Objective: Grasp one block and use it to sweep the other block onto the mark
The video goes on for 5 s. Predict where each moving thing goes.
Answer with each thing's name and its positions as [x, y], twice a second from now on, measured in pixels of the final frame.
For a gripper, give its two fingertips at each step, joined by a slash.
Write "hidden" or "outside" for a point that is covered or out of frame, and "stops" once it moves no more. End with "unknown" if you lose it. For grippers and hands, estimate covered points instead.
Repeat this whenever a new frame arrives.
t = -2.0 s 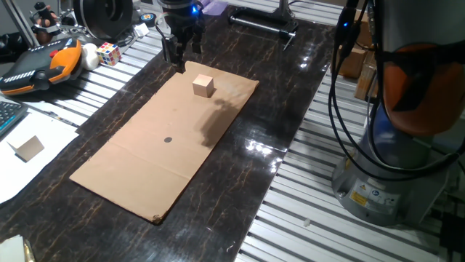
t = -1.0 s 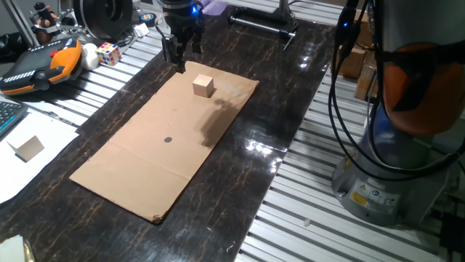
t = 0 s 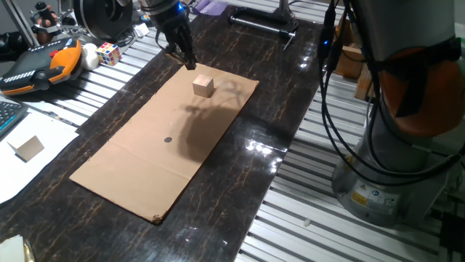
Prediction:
gripper: [192, 67]/[193, 62] [193, 64]/[193, 64] [193, 64]/[193, 64] [192, 64]/[192, 64] [192, 65]/[192, 65] [192, 65]/[192, 65] [191, 69]/[194, 64] [188, 76]/[197, 61] [188, 76]/[197, 61] [192, 77]/[201, 61] [195, 80]/[205, 63]

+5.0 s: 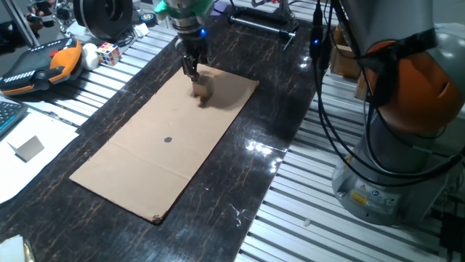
wooden cube: [203, 86] [203, 86] [203, 86] [203, 86] [203, 86] [203, 86] [203, 86] [203, 87] [195, 87] [194, 92] [195, 92]
gripper: [194, 80]/[204, 63] [195, 80]/[205, 63] [196, 79]/[206, 62] [196, 79]/[206, 62] [195, 82]/[206, 65] [195, 85]/[205, 68] [196, 89]/[205, 74] [199, 88]/[204, 78] [190, 87]/[197, 77] [187, 94]/[196, 83] [188, 93]/[197, 82]

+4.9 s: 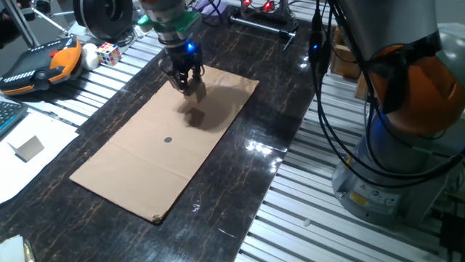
wooden cube: [195, 92] [194, 92] [185, 95] [174, 106] [168, 120] [163, 131] [162, 135] stops
gripper: [188, 93]/[197, 82] [189, 93]/[196, 82] [182, 95]/[190, 83] [167, 106]/[176, 94] [159, 121]/[170, 109] [151, 136]/[162, 123] [154, 135]/[164, 123] [156, 136]/[166, 124] [154, 138]/[168, 122] [154, 129]/[167, 113] [164, 105]/[170, 97]

